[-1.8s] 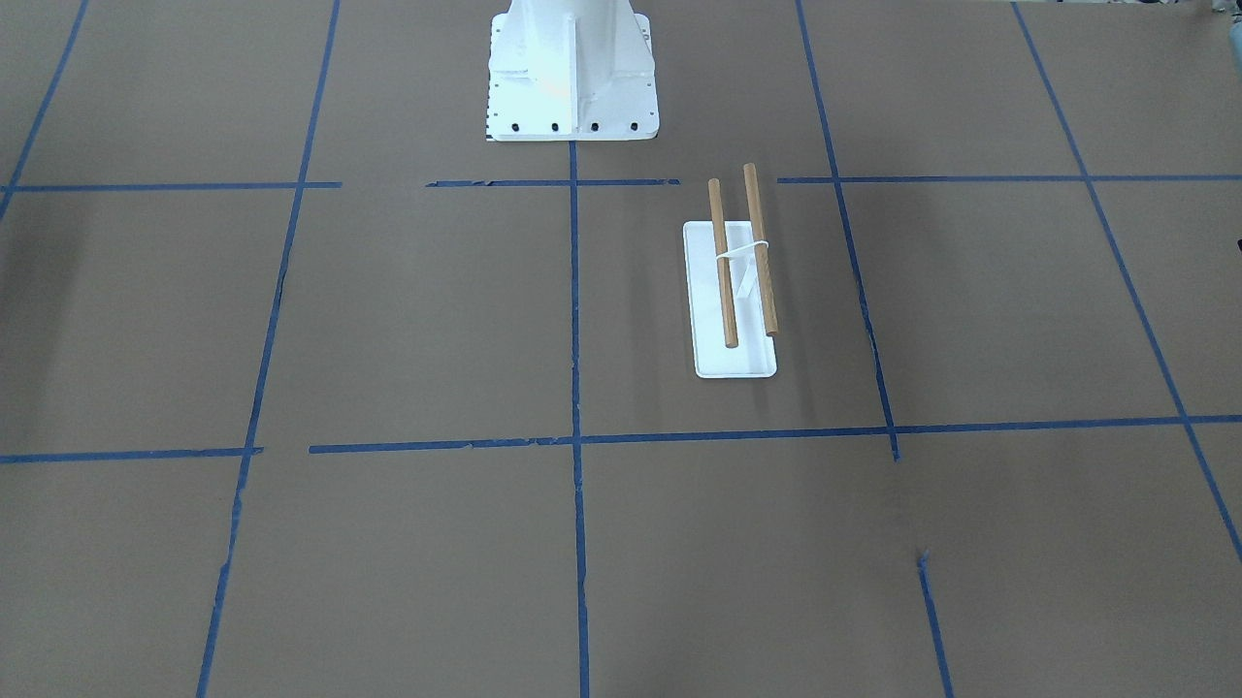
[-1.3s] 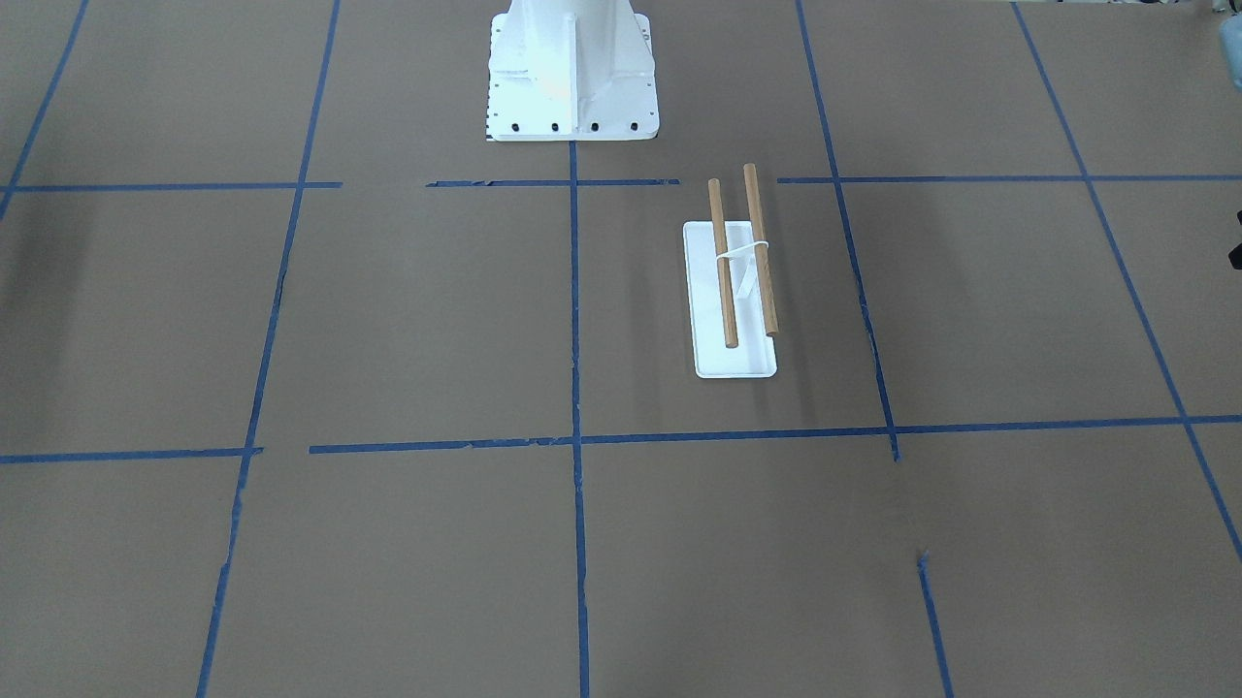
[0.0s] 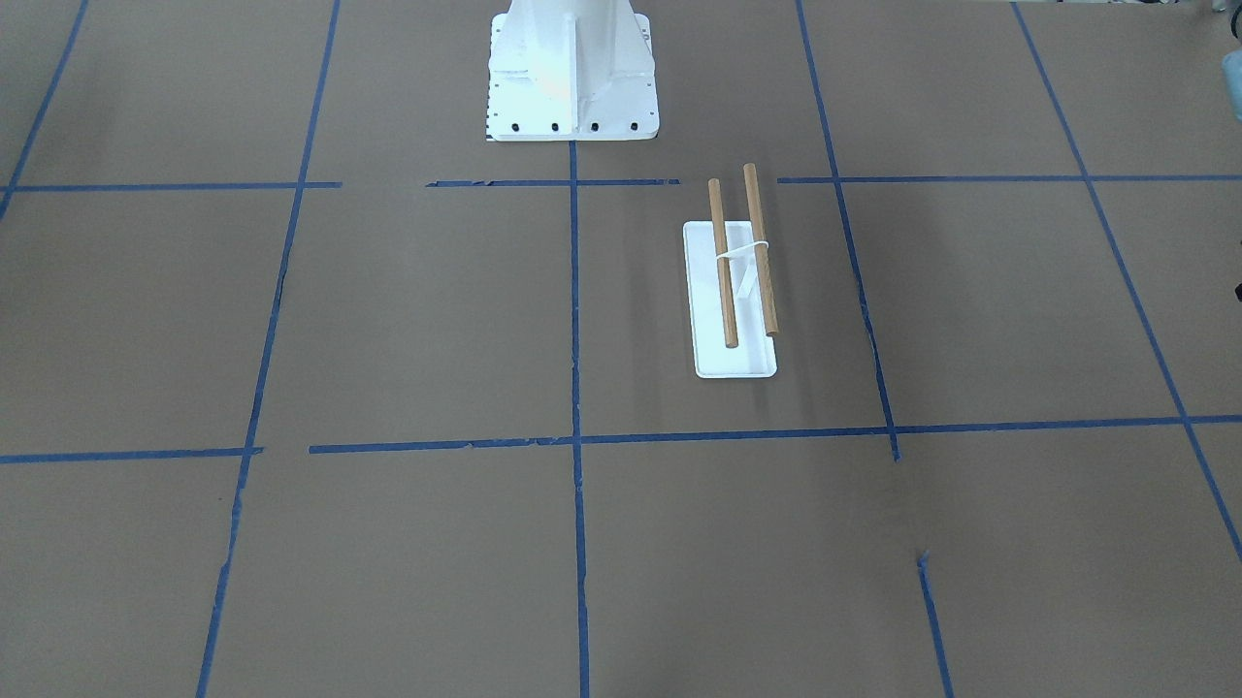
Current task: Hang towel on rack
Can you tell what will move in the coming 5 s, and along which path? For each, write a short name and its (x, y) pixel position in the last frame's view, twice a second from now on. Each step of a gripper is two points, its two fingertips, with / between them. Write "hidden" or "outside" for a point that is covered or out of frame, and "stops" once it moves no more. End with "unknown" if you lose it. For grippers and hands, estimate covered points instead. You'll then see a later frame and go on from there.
purple towel: hidden hidden hidden (50, 465) (185, 422) (339, 373) (486, 325) (511, 304) (534, 285) (538, 278) (541, 273)
robot's left gripper: outside outside outside (1232, 360)/(1144, 321) (1043, 357)/(974, 325) (831, 320)/(770, 306) (687, 294)/(629, 298) (636, 278)/(583, 287) (610, 266)/(565, 271) (599, 265)/(562, 267) (587, 265)/(571, 265)
robot's right gripper: outside outside outside outside (168, 414)/(165, 417) (338, 352)/(336, 354) (463, 282)/(461, 284) (510, 241)/(508, 243) (516, 232)/(514, 234) (528, 220)/(525, 222) (534, 211)/(532, 213)

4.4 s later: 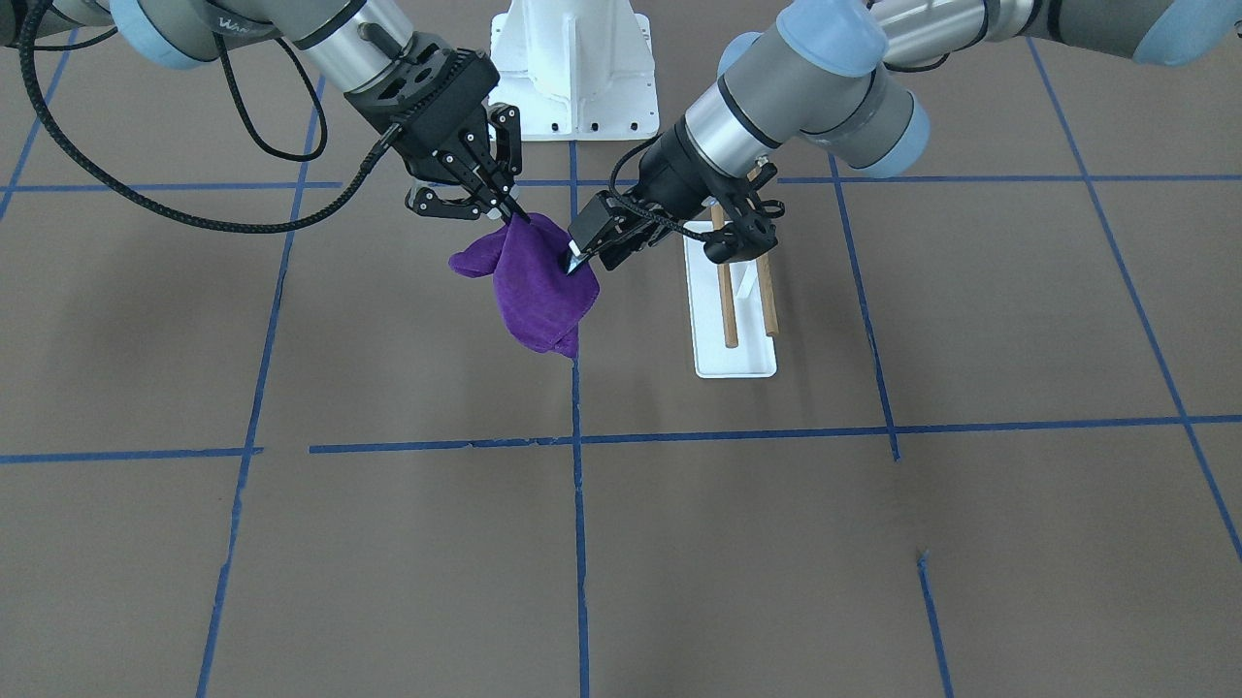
purple towel: (538, 281) (540, 273) (542, 273) (553, 281) (615, 325) (670, 317) (717, 309) (739, 303) (735, 301) stops
robot's left gripper: (601, 265)/(562, 268) (591, 265)/(569, 266) (581, 265)/(580, 265) (587, 268)/(586, 268) (621, 260)/(620, 260) (716, 254)/(716, 254) (820, 268)/(820, 268) (855, 272)/(854, 272) (865, 277)/(859, 275) (948, 290)/(896, 270) (1103, 308)/(1033, 282)
robot's right gripper: (525, 223)/(523, 225) (533, 212)/(532, 214) (534, 210)/(532, 212) (535, 202)/(512, 227) (494, 208)/(429, 257) (368, 274)/(286, 313) (170, 338)/(77, 387) (35, 344)/outside outside outside outside

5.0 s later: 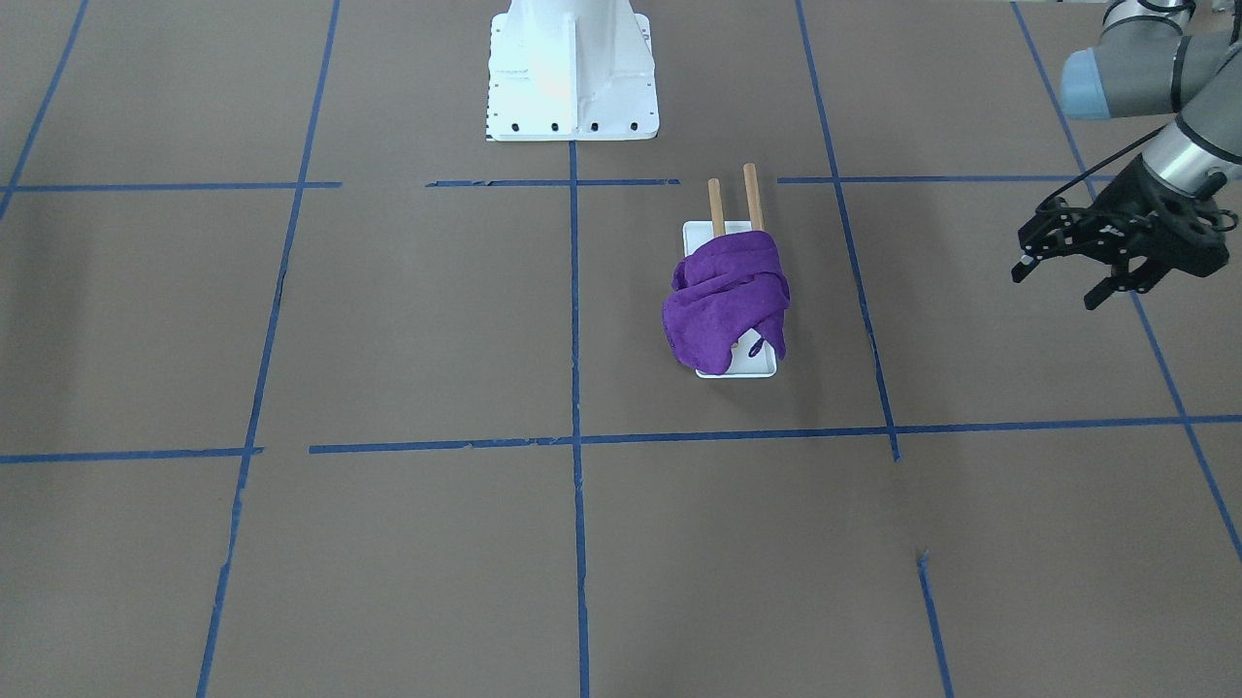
robot's left gripper: (1087, 307)/(1019, 281) outside/(1228, 267) outside outside outside outside stops

